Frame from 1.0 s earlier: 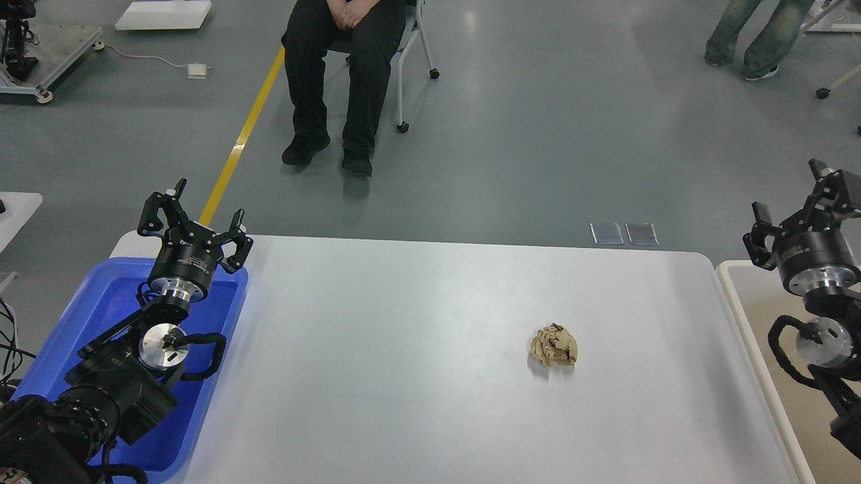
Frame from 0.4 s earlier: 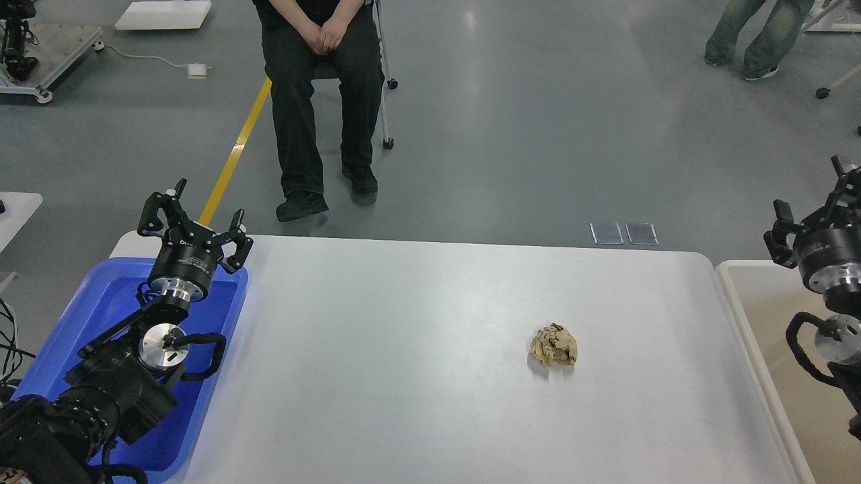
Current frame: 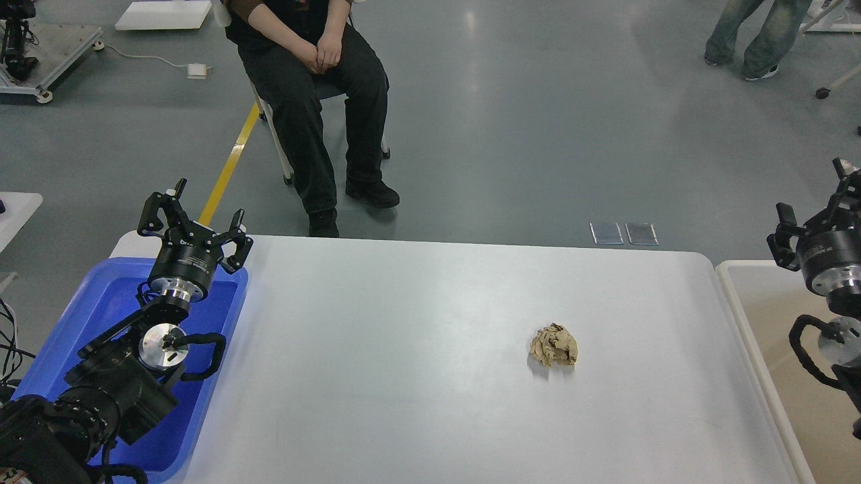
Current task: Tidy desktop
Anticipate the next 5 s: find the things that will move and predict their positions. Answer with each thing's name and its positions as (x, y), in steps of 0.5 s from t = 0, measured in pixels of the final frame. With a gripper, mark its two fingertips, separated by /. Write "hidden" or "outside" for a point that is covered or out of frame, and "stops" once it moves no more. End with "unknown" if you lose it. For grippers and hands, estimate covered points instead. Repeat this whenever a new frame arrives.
crumpled brown paper ball: (553, 346) (553, 346) (553, 346) (553, 346) (553, 346) (551, 346) (547, 349) (549, 342) (550, 336) (601, 247) (662, 144)
robot's right gripper: (858, 159)/(801, 200) outside/(813, 200) (709, 137)/(710, 180) (564, 208)/(608, 206) (532, 295)/(569, 268) (533, 337)/(569, 310) (533, 359)/(568, 334) (543, 343)/(544, 343) (545, 344)/(545, 344) (510, 311)/(510, 311) (560, 161)/(560, 161)

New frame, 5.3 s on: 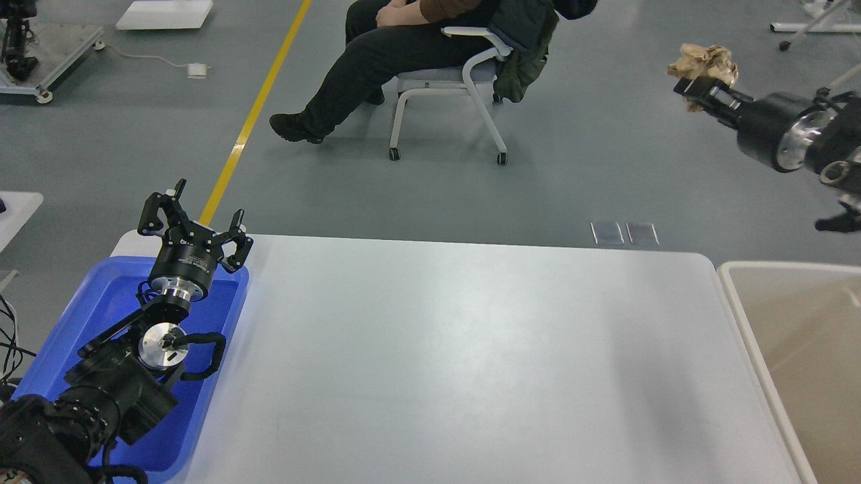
robot's right gripper: (686, 73)/(686, 73) outside outside outside outside outside outside outside outside outside outside/(842, 25)

